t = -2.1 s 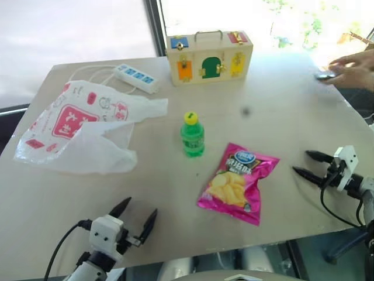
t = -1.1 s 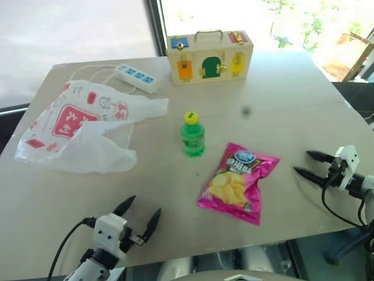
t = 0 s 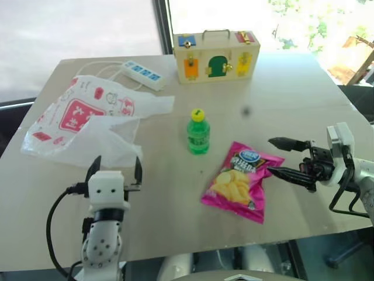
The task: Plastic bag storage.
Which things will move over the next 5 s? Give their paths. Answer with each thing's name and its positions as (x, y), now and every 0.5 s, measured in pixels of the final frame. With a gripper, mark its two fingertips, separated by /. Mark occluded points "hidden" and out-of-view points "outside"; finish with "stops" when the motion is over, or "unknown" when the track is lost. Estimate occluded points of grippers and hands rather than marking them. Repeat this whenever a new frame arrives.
white plastic bag with red print: (92, 123) (91, 119) (94, 118) (92, 118) (106, 123) (129, 130) (156, 133) (140, 131) (133, 130) (140, 125) (158, 118)
green bottle with yellow cap: (198, 132) (198, 132) (200, 132) (198, 132) (199, 132) (199, 132) (193, 132) (190, 132) (188, 133) (199, 122) (208, 113)
pink bag of potato chips: (241, 181) (241, 181) (242, 181) (241, 181) (242, 181) (242, 181) (236, 179) stops
left gripper: (100, 155)/(137, 156) (120, 151)/(152, 154) (138, 150)/(168, 155) (142, 146)/(163, 144) (164, 154)/(168, 152) (186, 166)/(189, 165) (210, 172)/(213, 172) (179, 159)/(182, 159) (175, 157)/(178, 156) (183, 146)/(186, 146) (197, 136)/(200, 136)
right gripper: (267, 168)/(268, 140) (267, 167)/(269, 140) (266, 167)/(269, 141) (266, 165)/(270, 139) (248, 154)/(254, 129) (226, 140)/(235, 117) (224, 137)/(234, 116) (194, 133)/(204, 109) (178, 139)/(187, 115) (191, 130)/(199, 111) (199, 119)/(207, 104)

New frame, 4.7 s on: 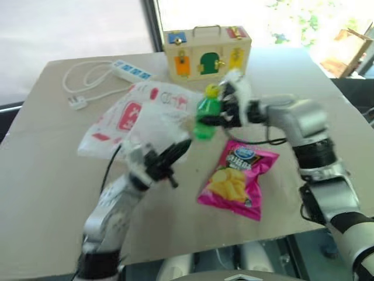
white plastic bag with red print: (145, 122) (167, 116) (188, 110) (206, 105) (209, 102) (213, 100) (211, 102) (210, 101) (207, 100) (200, 101) (194, 101)
green bottle with yellow cap: (207, 114) (208, 113) (209, 113) (207, 113) (203, 115) (199, 117) (197, 118) (197, 118) (195, 118) (193, 120) (191, 121)
pink bag of potato chips: (236, 179) (234, 179) (231, 179) (229, 179) (232, 179) (235, 179) (229, 173) (237, 157) (243, 130) (222, 110) (186, 105)
left gripper: (189, 139)/(192, 139) (203, 135)/(206, 134) (217, 130)/(220, 129) (230, 126)/(233, 126) (207, 122)/(209, 121) (183, 117)/(185, 117) (181, 118)/(183, 118) (179, 119)/(181, 119) (180, 125)/(183, 126) (187, 135)/(189, 135) (189, 136)/(192, 136)
right gripper: (198, 120)/(206, 104) (200, 118)/(207, 104) (203, 116)/(208, 103) (203, 115)/(206, 100) (233, 142)/(236, 134) (263, 170)/(266, 167) (244, 170)/(246, 170) (237, 149)/(239, 150) (244, 124)/(246, 124) (224, 105)/(226, 105) (201, 97)/(204, 96)

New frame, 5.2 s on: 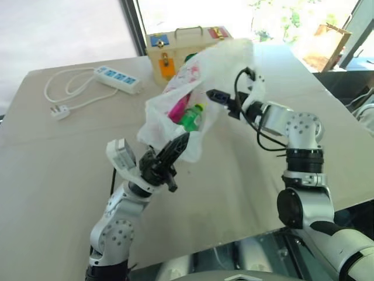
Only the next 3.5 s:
white plastic bag with red print: (195, 100) (192, 103) (193, 101) (195, 103) (174, 71) (172, 68) (187, 77) (193, 79)
green bottle with yellow cap: (190, 121) (192, 121) (195, 119) (194, 118) (171, 113) (170, 113) (183, 111) (189, 111)
pink bag of potato chips: (178, 106) (181, 108) (183, 107) (182, 110) (175, 91) (178, 82) (189, 84) (195, 84)
left gripper: (188, 132)/(190, 133) (179, 124)/(182, 125) (179, 125)/(182, 126) (173, 122)/(175, 122) (95, 24)/(98, 24) (79, 10)/(83, 11) (107, 84)/(117, 87) (130, 175)/(150, 179)
right gripper: (206, 93)/(209, 91) (238, 128)/(251, 109) (240, 73)/(261, 47) (246, 82)/(254, 74) (253, 17)/(256, 16) (261, 21)/(264, 20) (267, 90)/(272, 83) (269, 144)/(280, 133)

